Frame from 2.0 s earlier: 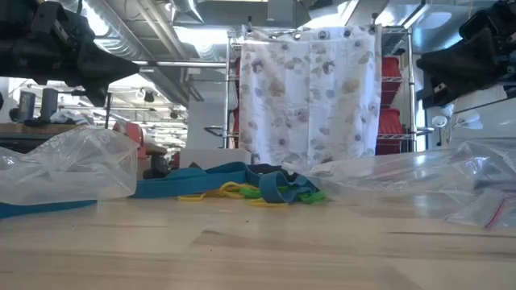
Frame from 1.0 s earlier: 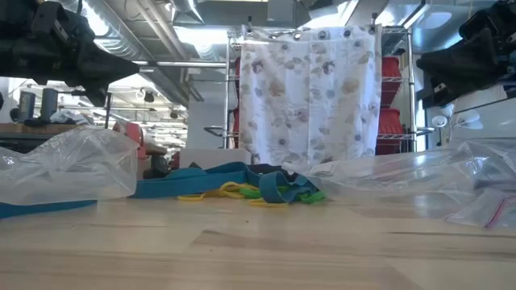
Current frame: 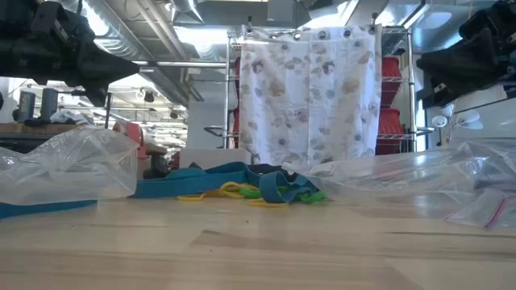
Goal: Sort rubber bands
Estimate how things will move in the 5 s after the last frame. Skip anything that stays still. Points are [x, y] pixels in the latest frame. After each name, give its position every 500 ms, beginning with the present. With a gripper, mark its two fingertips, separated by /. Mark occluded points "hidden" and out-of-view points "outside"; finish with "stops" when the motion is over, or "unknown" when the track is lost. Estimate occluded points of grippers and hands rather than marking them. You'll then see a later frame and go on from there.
robot's left gripper: [137, 68]/[137, 68] [137, 68]/[137, 68] [137, 68]/[137, 68] [137, 68]/[137, 68] [137, 68]/[137, 68] [138, 63]/[138, 63] [133, 13]/[133, 13] [136, 23]/[136, 23] outside outside outside
robot's right gripper: [420, 62]/[417, 66] [420, 62]/[417, 66] [420, 62]/[417, 66] [420, 62]/[417, 66] [420, 62]/[417, 65] [420, 62]/[417, 66] [420, 62]/[417, 66] [425, 56]/[423, 62] [426, 54]/[424, 60] [420, 61]/[418, 67] [423, 53]/[413, 75]

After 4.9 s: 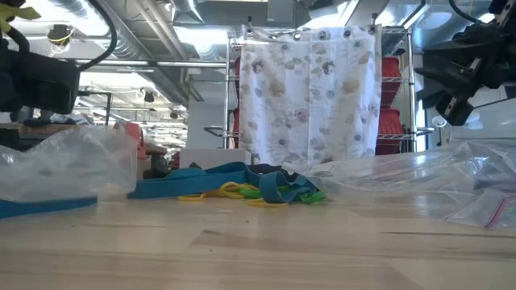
clear plastic zip bag: [69, 166] [65, 145] [54, 151] [102, 131] [187, 94] [220, 79] [218, 79] [218, 80] [225, 88] [233, 97] [227, 96]
wide blue rubber band: [44, 205] [46, 201] [47, 202] [94, 168] [172, 110] [199, 81] [198, 81] [195, 89] [192, 132] [189, 175] [188, 193]
robot's left gripper: outside [17, 208]/[9, 193] [11, 213]/[4, 204] [35, 139]/[35, 139] [187, 38]/[187, 38] [209, 21]/[209, 21] [206, 21]/[206, 21] [205, 22]/[205, 22] [210, 22]/[210, 18] [247, 8]/outside [252, 26]/[254, 14]
robot's right gripper: [422, 55]/[414, 73] [424, 52]/[413, 76] [425, 52]/[412, 76] [434, 20]/[417, 48] [421, 8]/[406, 36] outside/[336, 12] outside outside [255, 6]/[255, 7] [256, 17]/[256, 17] [256, 17]/[256, 18]

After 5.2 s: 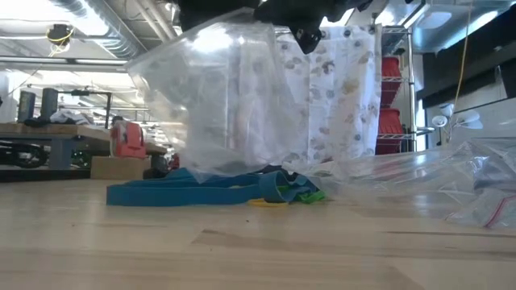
clear plastic zip bag: [222, 93] [220, 94] [222, 105] [220, 110] [223, 101] [223, 100] [232, 99] [242, 95] [248, 92] [241, 94] [241, 104]
robot's left gripper: [256, 20]/[258, 7] [257, 15]/[257, 9] [246, 25]/[247, 22] [232, 40]/[233, 37] [246, 20]/[247, 16] [249, 16]/[249, 13] [246, 23]/[247, 19] [221, 43]/[221, 39] [160, 80]/[160, 78] [178, 61]/[177, 59] [170, 60]/[168, 49]
robot's right gripper: [256, 18]/[256, 18] [256, 18]/[256, 18] [254, 19]/[254, 19] [256, 9]/[256, 11] [257, 12]/[254, 28] [248, 12]/[248, 13] [253, 27]/[253, 27] [260, 29]/[260, 29] [260, 19]/[260, 19] [258, 21]/[258, 21] [262, 34]/[262, 34]

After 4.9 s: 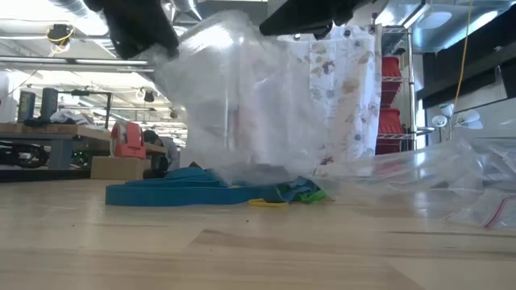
clear plastic zip bag: [239, 101] [247, 115] [251, 121] [255, 120] [263, 120] [273, 113] [264, 103] [236, 89] [207, 104] [188, 110] [175, 109]
robot's left gripper: [176, 58]/[175, 51] [202, 33]/[201, 19] [218, 59]/[217, 50] [220, 67]/[220, 59] [227, 74]/[227, 67] [242, 82]/[244, 75] [223, 68]/[223, 68] [228, 50]/[228, 50] [225, 54]/[225, 54] [220, 71]/[220, 71] [216, 54]/[216, 54]
robot's right gripper: [261, 33]/[261, 33] [263, 34]/[263, 34] [265, 30]/[265, 30] [265, 31]/[265, 31] [264, 29]/[264, 29] [260, 7]/[260, 7] outside outside [230, 53]/[223, 44] [225, 48]/[225, 47] [201, 67]/[201, 67]

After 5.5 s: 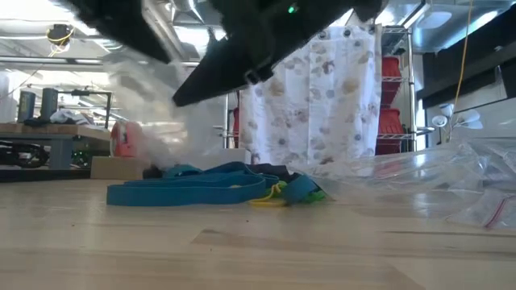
clear plastic zip bag: [161, 109] [139, 123] [155, 118] [145, 123] [127, 130] [139, 127] [141, 127] [143, 127] [143, 127] [142, 126] [148, 111]
wide blue rubber band: [188, 193] [188, 193] [188, 193] [188, 193] [188, 193] [188, 193] [188, 193] [188, 193] [188, 193] [194, 189] [252, 48]
robot's left gripper: [171, 60]/[171, 60] [145, 101]/[145, 101] [183, 88]/[183, 88] [168, 95]/[168, 95] [139, 108]/[139, 108] [145, 103]/[145, 103] [146, 103]/[146, 103] [147, 103]/[147, 103] [148, 102]/[148, 102] [149, 101]/[149, 101] [149, 85]/[149, 85]
robot's right gripper: [176, 105]/[176, 105] [139, 127]/[139, 127] [126, 116]/[126, 116] [134, 137]/[134, 137] [187, 118]/[191, 119] [223, 144]/[217, 142] [216, 202]/[212, 192] [209, 190]/[208, 180] [208, 211]/[208, 200] [218, 198]/[218, 198] [243, 32]/[243, 32]

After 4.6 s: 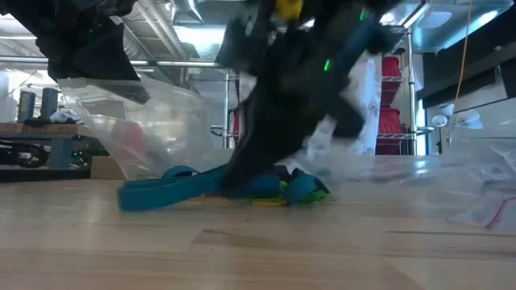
clear plastic zip bag: [142, 126] [149, 107] [193, 74] [187, 63] [181, 53] [181, 48] [180, 47] [182, 63] [183, 64] [175, 59] [177, 72]
wide blue rubber band: [196, 188] [266, 13] hidden hidden [214, 34] [212, 39] [216, 36] [213, 44] [210, 55] [217, 61] [219, 71]
robot's left gripper: [148, 101]/[148, 101] [155, 79]/[155, 79] [184, 40]/[184, 40] [191, 20]/[191, 20] [196, 23]/[196, 23] [196, 16]/[196, 16] outside [191, 27]/[191, 27] [202, 23]/[202, 23] [212, 17]/[212, 17] [214, 40]/[214, 40]
robot's right gripper: [226, 179]/[226, 179] outside outside outside [207, 33]/[207, 33] [213, 38]/[213, 38] [233, 58]/[233, 58] [232, 71]/[232, 71] [227, 84]/[227, 84] [231, 94]/[231, 94] [233, 97]/[233, 97]

